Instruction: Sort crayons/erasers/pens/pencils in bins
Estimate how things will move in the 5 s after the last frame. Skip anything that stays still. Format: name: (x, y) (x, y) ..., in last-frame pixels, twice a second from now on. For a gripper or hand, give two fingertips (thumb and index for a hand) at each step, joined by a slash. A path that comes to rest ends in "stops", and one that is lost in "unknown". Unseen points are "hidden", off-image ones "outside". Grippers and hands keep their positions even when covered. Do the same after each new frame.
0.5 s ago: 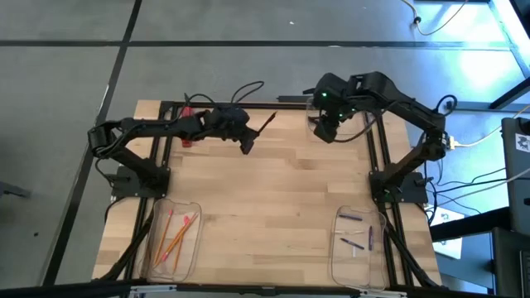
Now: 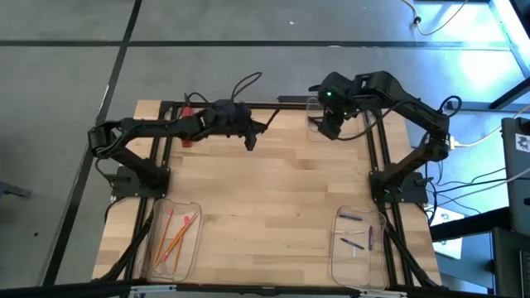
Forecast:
black pen: (271, 120) (289, 116) (307, 112) (325, 108) (325, 111) stops
person's hand: outside outside outside outside outside outside outside (52, 26)/(47, 32) (66, 67)/(61, 75) (84, 120)/(78, 128) (85, 167)/(79, 177)
robot's left gripper: (267, 129)/(267, 129) (284, 112)/(284, 113) (309, 110)/(309, 110) (318, 116)/(318, 116) (316, 122)/(316, 122) (316, 121)/(316, 122) (315, 121)/(316, 122) (315, 120)/(316, 122) (316, 118)/(317, 121) (297, 113)/(297, 113) (264, 120)/(264, 120)
robot's right gripper: (328, 119)/(332, 112) (337, 113)/(342, 106) (339, 112)/(344, 106) (339, 112)/(344, 106) (339, 112)/(344, 106) (339, 112)/(344, 106) (339, 112)/(344, 106) (339, 112)/(344, 106) (339, 112)/(344, 106) (345, 107)/(345, 107) (348, 123)/(348, 123)

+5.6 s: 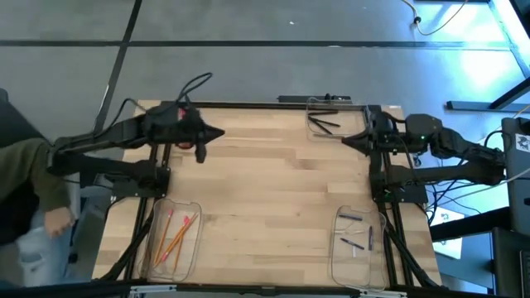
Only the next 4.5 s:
robot's left gripper: (226, 133)/(226, 133) (210, 140)/(210, 140) (203, 145)/(203, 145) (202, 148)/(202, 148) (210, 158)/(210, 158) stops
robot's right gripper: (341, 141)/(341, 141) (339, 148)/(339, 148) (347, 153)/(347, 152) (349, 154)/(349, 154) (333, 162)/(333, 162) (332, 156)/(332, 155) stops

